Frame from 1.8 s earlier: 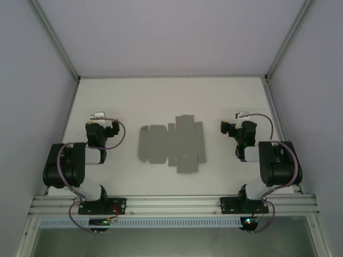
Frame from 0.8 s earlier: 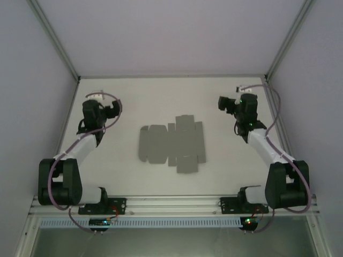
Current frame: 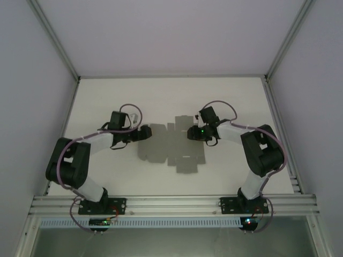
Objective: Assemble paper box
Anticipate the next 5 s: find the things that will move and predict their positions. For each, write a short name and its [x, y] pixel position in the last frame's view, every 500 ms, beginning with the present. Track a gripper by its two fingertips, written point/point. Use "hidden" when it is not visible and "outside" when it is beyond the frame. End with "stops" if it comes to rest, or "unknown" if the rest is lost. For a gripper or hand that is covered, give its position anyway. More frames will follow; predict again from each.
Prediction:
grey cardboard box: [173, 144] [173, 140] [171, 130] [170, 119] [169, 122] [170, 137] stops
robot's left gripper: [139, 134]/[151, 132] [152, 128]/[152, 128] [147, 105]/[147, 105] [145, 102]/[145, 102] [128, 116]/[140, 110] [135, 109]/[148, 105] [151, 108]/[159, 105] [162, 112]/[166, 109] [165, 111]/[166, 110] [135, 118]/[149, 114] [134, 127]/[147, 124]
robot's right gripper: [189, 135]/[195, 136] [187, 132]/[196, 133] [202, 116]/[213, 117] [201, 119]/[202, 119] [195, 123]/[195, 123] [184, 119]/[184, 119] [182, 114]/[182, 114] [182, 115]/[182, 115] [183, 116]/[183, 116] [190, 114]/[190, 114] [189, 117]/[189, 117]

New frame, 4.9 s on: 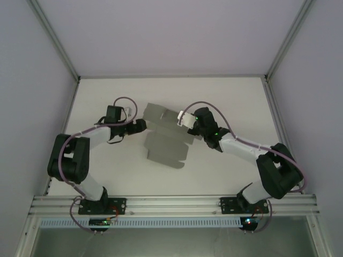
robot's left gripper: [132, 128]/[145, 124] [148, 125]/[157, 124] [158, 123]/[161, 122] [158, 122]/[160, 122] [132, 112]/[147, 108] [127, 108]/[140, 103] [147, 123]/[155, 124] [152, 123]/[160, 126] [153, 122]/[161, 125] [159, 120]/[164, 123] [160, 115]/[161, 115]
robot's right gripper: [189, 116]/[189, 116] [189, 117]/[189, 117] [189, 116]/[189, 116] [189, 116]/[189, 116] [186, 112]/[186, 112] [180, 111]/[180, 111] [182, 114]/[182, 114] [183, 116]/[183, 116] [183, 115]/[183, 115] [183, 118]/[183, 118] [181, 119]/[181, 119]

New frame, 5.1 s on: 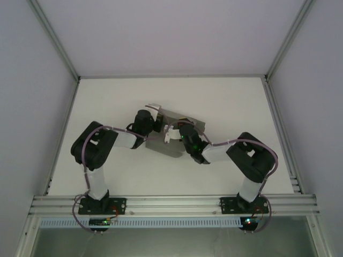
grey cardboard box: [171, 132] [171, 132] [170, 132] [167, 129] [162, 127] stops
robot's left gripper: [160, 114]/[161, 114] [159, 114]/[160, 114] [153, 114]/[160, 115] [152, 113]/[153, 113] [154, 114]/[155, 114] [154, 109]/[154, 109] [151, 114]/[151, 114] stops
robot's right gripper: [181, 119]/[181, 119] [180, 119]/[180, 119] [179, 120]/[179, 120] [184, 124]/[191, 108] [186, 118]/[193, 112] [185, 118]/[185, 118] [190, 116]/[202, 109] [184, 110]/[200, 103] [174, 110]/[191, 103] [191, 125]/[209, 118] [188, 126]/[205, 120]

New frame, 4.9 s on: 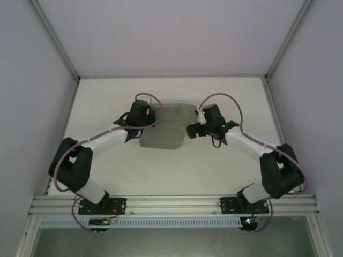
grey cardboard box: [165, 125] [164, 129] [164, 128] [163, 126] [162, 128] [163, 128] [169, 127] [173, 127] [176, 126] stops
robot's left gripper: [151, 112]/[152, 112] [157, 117]/[157, 117] [153, 114]/[154, 114] [152, 114]/[153, 114] [153, 114]/[154, 114] [153, 114]/[154, 114] [154, 116]/[154, 116] [158, 116]/[158, 116] [159, 117]/[160, 117] [161, 115]/[162, 115] [164, 116]/[164, 116]
robot's right gripper: [189, 129]/[206, 123] [183, 123]/[199, 115] [183, 122]/[199, 113] [210, 118]/[221, 115] [189, 124]/[194, 119] [177, 125]/[181, 121] [181, 118]/[183, 117] [185, 116]/[187, 116] [186, 116]/[187, 116] [192, 113]/[193, 113] [193, 117]/[194, 117]

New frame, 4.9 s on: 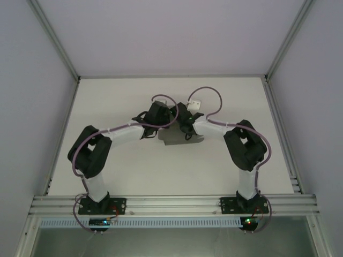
grey cardboard box: [180, 125] [172, 126] [164, 132] [161, 152] [168, 147] [167, 146] [167, 148] [167, 148] [168, 147] [168, 139] [168, 133]
robot's left gripper: [164, 115]/[165, 115] [159, 116]/[160, 116] [157, 112]/[157, 113] [162, 138]/[162, 139] [167, 134]/[167, 135] [165, 123]/[168, 136] [170, 114]/[176, 133] [139, 101]/[157, 109] [110, 127]/[128, 124] [111, 128]/[129, 124] [115, 130]/[132, 125]
robot's right gripper: [194, 115]/[195, 115] [182, 118]/[197, 116] [185, 116]/[202, 109] [203, 131]/[221, 130] [208, 132]/[226, 132] [208, 132]/[226, 133] [206, 130]/[224, 129] [175, 131]/[182, 122] [170, 140]/[171, 135] [172, 133]/[172, 132] [185, 141]/[190, 139]

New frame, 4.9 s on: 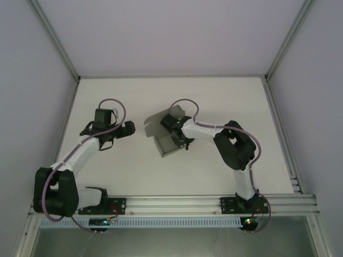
grey cardboard box: [168, 132] [169, 134] [169, 130] [169, 124] [165, 117] [162, 110] [170, 118] [178, 126] [177, 131] [182, 130] [193, 131]
robot's left gripper: [114, 130]/[131, 126] [117, 129]/[134, 125] [120, 129]/[136, 125] [130, 123]/[144, 120] [157, 111]/[162, 114] [152, 109]/[160, 110] [153, 112]/[163, 114] [128, 119]/[144, 117] [123, 122]/[140, 120] [124, 122]/[141, 120] [127, 121]/[144, 121]
robot's right gripper: [184, 140]/[187, 138] [180, 139]/[188, 136] [183, 133]/[184, 133] [179, 121]/[180, 121] [166, 115]/[167, 115] [165, 112]/[165, 111] [175, 116]/[176, 115] [192, 128]/[193, 128] [190, 140]/[195, 139] [186, 136]/[199, 134] [197, 140]/[212, 141]

